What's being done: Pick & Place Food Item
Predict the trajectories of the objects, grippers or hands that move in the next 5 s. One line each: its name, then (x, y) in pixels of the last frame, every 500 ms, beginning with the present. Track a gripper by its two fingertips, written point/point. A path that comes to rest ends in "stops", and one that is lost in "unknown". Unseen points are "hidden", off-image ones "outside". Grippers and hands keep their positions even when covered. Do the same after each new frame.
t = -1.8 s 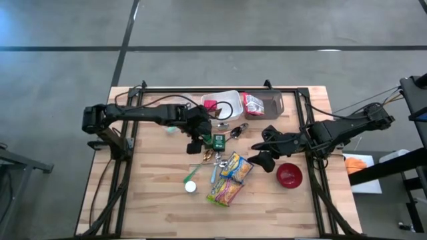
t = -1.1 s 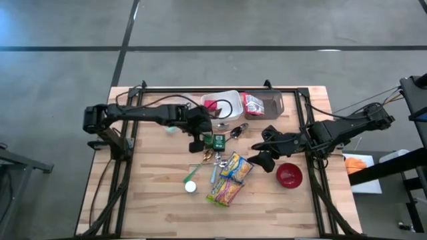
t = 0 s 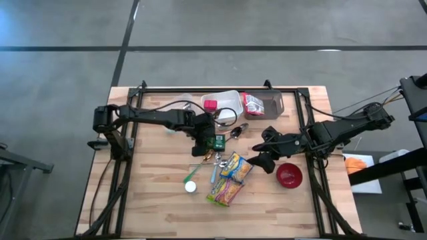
green-capped spice jar: (208, 141) (207, 137) (216, 136) (220, 136) (220, 137) (219, 139) (219, 141) (219, 141) (220, 140) (219, 139) (219, 115)
robot's left gripper: (208, 137)/(208, 145) (206, 132)/(207, 140) (216, 133)/(214, 141) (220, 132)/(218, 140) (220, 133)/(217, 141) (218, 130)/(214, 145) (218, 132)/(215, 147) (220, 134)/(217, 147) (220, 138)/(218, 146) (218, 135)/(216, 143) (212, 102)/(214, 110)
robot's right gripper: (247, 161)/(253, 150) (237, 162)/(243, 149) (226, 154)/(228, 138) (218, 152)/(220, 135) (221, 149)/(222, 140) (222, 152)/(223, 143) (223, 155)/(224, 146) (224, 156)/(224, 147) (224, 155)/(224, 147) (222, 160)/(225, 143) (233, 149)/(239, 136)

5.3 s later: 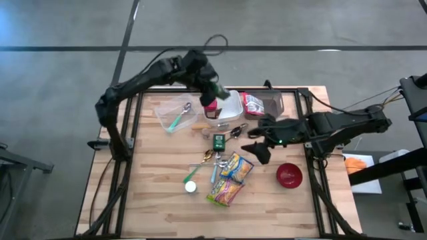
green-capped spice jar: (220, 91) (224, 94) (225, 100) (221, 106) (217, 109) stops
robot's left gripper: (215, 89)/(218, 96) (220, 87)/(222, 94) (220, 93)/(222, 100) (219, 101)/(220, 108) (215, 106)/(216, 113) (216, 102)/(218, 113) (217, 98)/(220, 109) (209, 111)/(213, 123) (194, 140)/(200, 152) (191, 167)/(194, 180) (194, 175)/(188, 189)
robot's right gripper: (241, 146)/(247, 132) (245, 144)/(252, 131) (247, 149)/(254, 135) (249, 152)/(255, 138) (249, 154)/(255, 141) (249, 156)/(256, 144) (249, 157)/(256, 144) (249, 155)/(256, 142) (250, 156)/(257, 142) (250, 158)/(256, 143) (251, 160)/(257, 145)

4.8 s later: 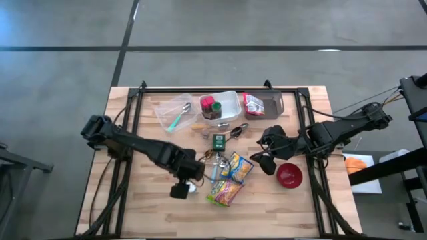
white-capped spice jar: (191, 188) hidden hidden hidden hidden hidden (199, 178) (203, 144) (208, 102) (213, 93) (218, 93)
robot's left gripper: (192, 171)/(189, 186) (194, 180)/(186, 193) (196, 181)/(187, 194) (197, 182)/(188, 195) (196, 182)/(188, 194) (195, 183)/(190, 191) (198, 176)/(195, 185) (204, 141)/(205, 150) (206, 95)/(208, 102) (211, 82)/(213, 89) (217, 87)/(219, 93)

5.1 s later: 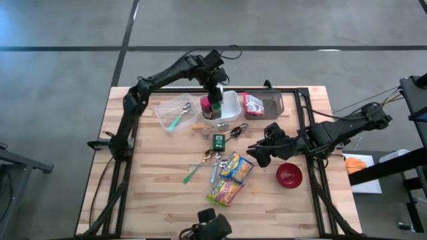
white-capped spice jar: (219, 93) (219, 98) hidden hidden (218, 103) stops
robot's left gripper: (217, 88)/(219, 94) (218, 94)/(220, 100) (216, 99)/(218, 105) (215, 98)/(218, 107) (212, 93)/(215, 103) (203, 107)/(206, 119) (192, 135)/(196, 146) (194, 144)/(200, 154) (198, 152)/(203, 163) (198, 153)/(203, 164) (201, 156)/(204, 163)

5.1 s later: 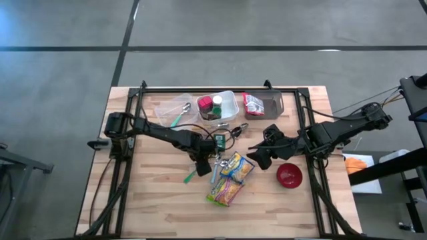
gold spoon with green handle: (199, 165) (199, 165) (199, 165) (198, 166) (198, 166) (197, 165) (197, 164) (198, 164) (198, 163) (195, 156) (187, 135)
robot's left gripper: (202, 158)/(204, 163) (203, 161)/(203, 162) (202, 160)/(202, 160) (196, 165)/(197, 166) (193, 164)/(199, 168) (193, 165)/(199, 168) (194, 162)/(195, 162) (197, 161)/(197, 161) (198, 165)/(198, 165) (198, 157)/(198, 157) (188, 134)/(188, 134)

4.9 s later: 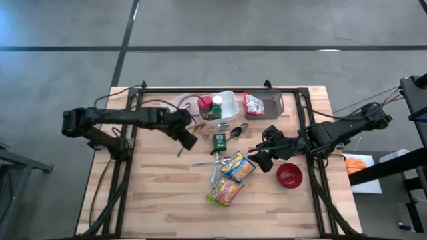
gold spoon with green handle: (190, 139) (177, 119) (170, 104) (173, 107) (174, 112) (175, 115) stops
robot's left gripper: (190, 139)/(190, 139) (177, 119)/(177, 119) (168, 105)/(168, 105) (173, 107)/(173, 107) (171, 112)/(172, 112) (172, 117)/(172, 117) (173, 120)/(173, 120) (173, 119)/(174, 120) (173, 114)/(179, 117) (198, 119)/(202, 127) (197, 120)/(202, 126)
robot's right gripper: (248, 158)/(256, 147) (248, 158)/(256, 147) (248, 158)/(256, 147) (248, 158)/(256, 147) (248, 158)/(256, 147) (248, 158)/(256, 147) (248, 158)/(256, 147) (248, 158)/(256, 147) (248, 158)/(256, 147) (248, 157)/(256, 147) (242, 145)/(252, 135)

